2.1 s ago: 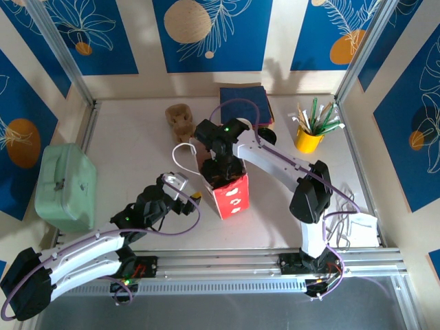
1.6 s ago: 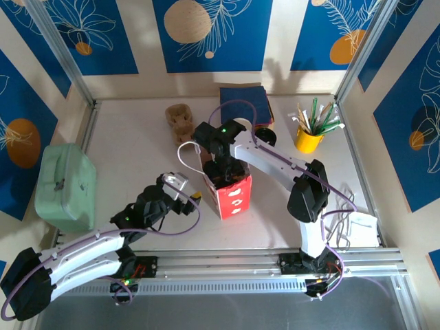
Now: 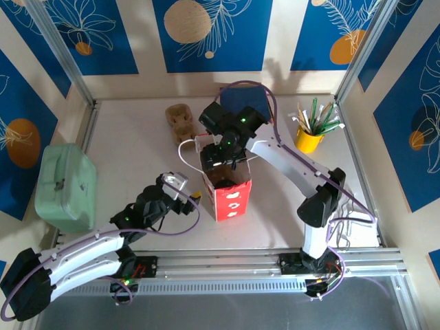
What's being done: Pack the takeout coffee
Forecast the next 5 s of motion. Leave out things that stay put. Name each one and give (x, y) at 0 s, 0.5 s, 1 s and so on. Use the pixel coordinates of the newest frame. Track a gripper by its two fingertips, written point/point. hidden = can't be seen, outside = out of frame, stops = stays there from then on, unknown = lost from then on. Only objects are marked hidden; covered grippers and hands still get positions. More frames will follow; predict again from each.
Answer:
robot's left gripper: (177, 177)/(198, 191) (176, 176)/(197, 191) (169, 171)/(192, 184) (157, 166)/(183, 174) (153, 167)/(180, 174) (148, 169)/(175, 175) (147, 171)/(173, 176) (149, 171)/(175, 176) stops
robot's right gripper: (211, 166)/(230, 160) (211, 151)/(232, 145) (227, 133)/(250, 127) (250, 112)/(274, 109) (255, 98)/(278, 95) (254, 93)/(275, 91) (261, 99)/(282, 98) (295, 104)/(313, 107) (298, 109)/(313, 113) (301, 108)/(314, 111) (302, 109)/(311, 112)

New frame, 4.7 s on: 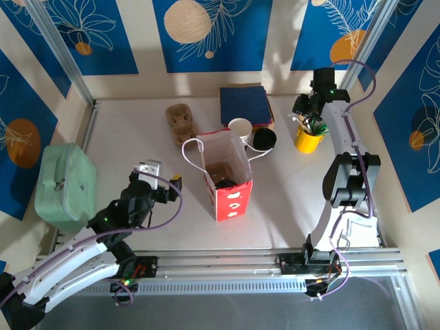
white wrapped straw: (303, 126) (303, 126) (303, 126) (303, 126) (304, 126) (306, 126) (308, 123) (312, 118) (301, 113) (278, 106) (248, 120)
robot's right gripper: (300, 110)/(312, 113) (303, 109)/(312, 112) (304, 111)/(313, 114) (302, 111)/(312, 115) (304, 113)/(312, 115) (310, 114)/(316, 116) (314, 114)/(316, 114) (323, 105)/(326, 106) (322, 92)/(324, 92) (291, 90)/(292, 90) (256, 110)/(257, 110)

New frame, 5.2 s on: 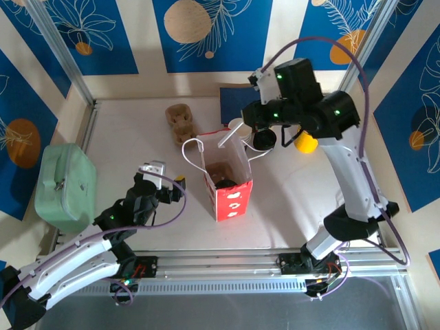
white wrapped straw: (236, 128) (216, 142) (214, 153) (215, 177) stops
robot's left gripper: (154, 171)/(180, 176) (153, 173)/(179, 177) (153, 173)/(179, 178) (153, 174)/(179, 178) (152, 174)/(178, 179) (149, 175)/(176, 179) (146, 173)/(173, 177) stops
robot's right gripper: (245, 115)/(245, 115) (219, 129)/(219, 129) (213, 135)/(217, 134) (212, 129)/(223, 125) (233, 102)/(248, 97) (257, 83)/(272, 80) (258, 99)/(273, 97) (247, 106)/(261, 103) (245, 113)/(259, 110) (248, 113)/(255, 111) (250, 111)/(255, 110)

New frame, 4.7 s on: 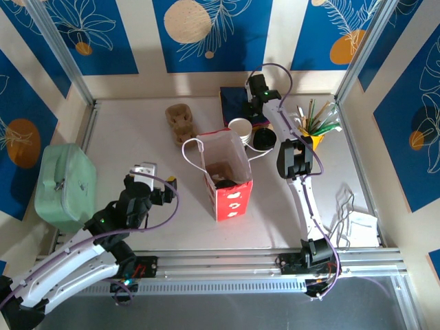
navy blue napkin: (246, 105) (247, 103) (249, 98) (249, 87) (238, 92) (223, 120) (220, 140) (219, 157) (223, 164) (224, 168) (224, 172)
robot's right gripper: (248, 113)/(254, 111) (252, 107)/(256, 106) (254, 99)/(256, 98) (258, 84)/(260, 84) (252, 83)/(254, 83) (228, 126)/(229, 126) (225, 147)/(226, 147) (229, 157)/(230, 157) (231, 162)/(231, 162) (228, 167)/(231, 165) (223, 156)/(231, 153)

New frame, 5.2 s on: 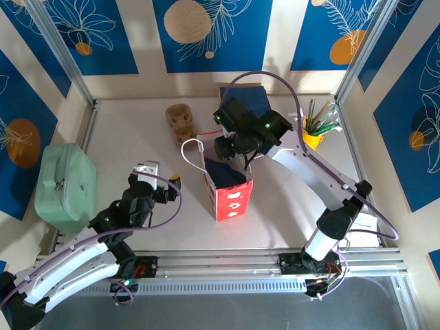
navy blue napkin: (245, 105) (245, 105) (245, 105) (245, 105) (245, 105) (245, 105) (245, 105) (244, 104) (244, 104) (245, 100) (246, 95)
robot's right gripper: (222, 151)/(231, 148) (220, 134)/(233, 128) (253, 93)/(269, 90) (268, 82)/(282, 82) (258, 90)/(271, 89) (251, 104)/(265, 103) (247, 110)/(262, 107) (246, 114)/(260, 112) (249, 114)/(258, 113) (250, 114)/(256, 113) (252, 107)/(255, 107)

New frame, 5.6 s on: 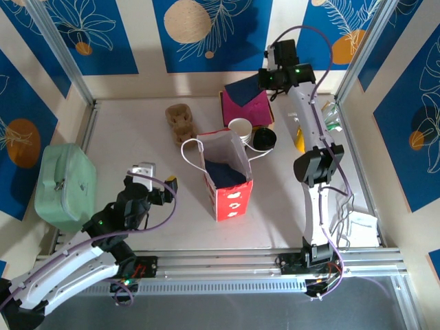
navy blue napkin: (247, 89) (240, 104) (232, 119) (228, 145) (225, 165) (225, 170) (224, 172) stops
robot's right gripper: (262, 82)/(263, 82) (260, 72)/(260, 72) (248, 100)/(249, 100) (241, 127)/(241, 127) (226, 151)/(226, 151) (226, 158)/(226, 158) (223, 164)/(223, 164) (218, 164)/(228, 158) (218, 155)/(227, 150) (223, 167)/(227, 165) (219, 163)/(226, 160)

